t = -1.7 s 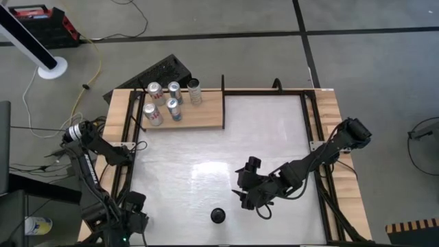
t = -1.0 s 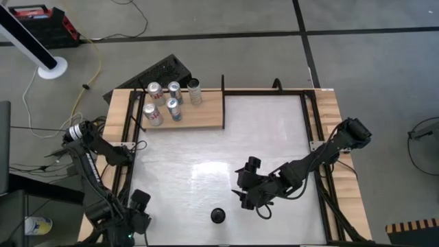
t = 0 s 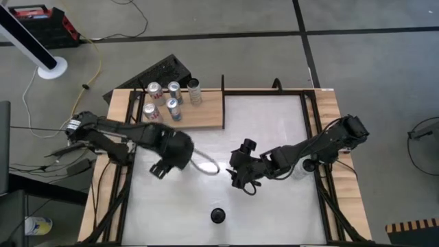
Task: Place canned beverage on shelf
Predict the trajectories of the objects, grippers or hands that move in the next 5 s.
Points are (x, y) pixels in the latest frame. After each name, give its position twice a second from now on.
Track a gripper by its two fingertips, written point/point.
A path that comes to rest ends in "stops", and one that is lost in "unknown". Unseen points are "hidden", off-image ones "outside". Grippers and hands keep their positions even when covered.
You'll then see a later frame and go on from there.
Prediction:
robot's left gripper: (182, 156)/(174, 166) (187, 146)/(181, 156) (186, 145)/(179, 158) (167, 140)/(163, 154) (161, 130)/(159, 146) (155, 137)/(151, 152) stops
robot's right gripper: (226, 169)/(231, 152) (224, 155)/(231, 140) (223, 154)/(230, 138) (220, 157)/(226, 141) (211, 152)/(217, 135) (192, 154)/(196, 136) (178, 171)/(179, 152) (178, 169)/(181, 151) (177, 158)/(181, 141) (180, 157)/(184, 141) (181, 157)/(185, 141)

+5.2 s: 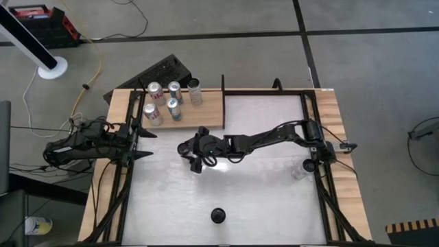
slim silver can with black lid: (185, 154) (185, 147) (187, 130) (192, 117) (196, 110) stops
robot's right gripper: (182, 156)/(185, 143) (179, 151)/(182, 139) (181, 128)/(190, 118) (186, 112)/(196, 106) (191, 106)/(201, 99) (191, 105)/(201, 98) (191, 104)/(200, 97) stops

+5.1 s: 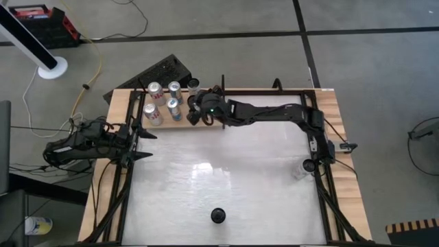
robot's right gripper: (187, 103)/(197, 93) (195, 123)/(200, 115) (199, 119)/(199, 119) (196, 114)/(196, 113) (194, 111)/(194, 110) (193, 117)/(193, 117) (214, 175)/(214, 175) (235, 238)/(234, 235) (216, 223)/(215, 217) (218, 226)/(216, 204) (216, 226)/(214, 203)

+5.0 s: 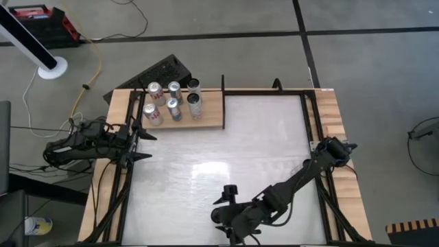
slim silver can with black lid: (218, 215) (218, 215) (218, 210) (215, 191) (214, 173) (213, 154) (212, 143) (213, 144) (214, 144) (217, 139) (217, 132)
robot's right gripper: (216, 226)/(214, 203) (216, 227)/(214, 205) (217, 222)/(216, 205) (210, 192)/(215, 179) (206, 154)/(215, 145) (204, 151)/(214, 141) (206, 154)/(212, 140) (207, 155)/(211, 140) (211, 153)/(219, 142) (216, 149)/(226, 141) (214, 143)/(224, 134)

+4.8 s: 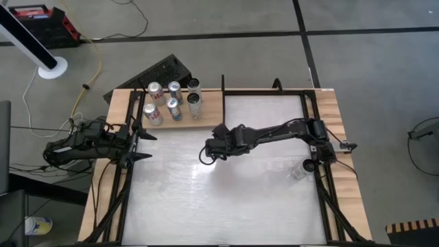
slim silver can with black lid: (219, 137) (215, 126) (215, 100) (215, 97) (214, 94) stops
robot's right gripper: (218, 142)/(228, 134) (207, 133)/(218, 124) (211, 105)/(221, 98) (209, 94)/(220, 87) (210, 89)/(221, 82) (208, 92)/(217, 85) (208, 91)/(218, 84) (207, 91)/(216, 84) (207, 94)/(218, 85) (206, 92)/(217, 83) (209, 100)/(217, 90)

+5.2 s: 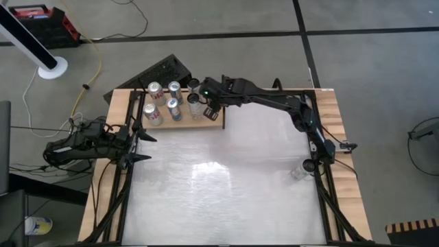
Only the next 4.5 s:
robot's right gripper: (212, 103)/(216, 97) (213, 97)/(213, 97) (212, 95)/(213, 95) (213, 92)/(213, 92) (210, 106)/(210, 106) (239, 177)/(239, 177) (277, 225)/(277, 225) (301, 181)/(301, 180) (315, 168)/(317, 168) (308, 163)/(314, 160)

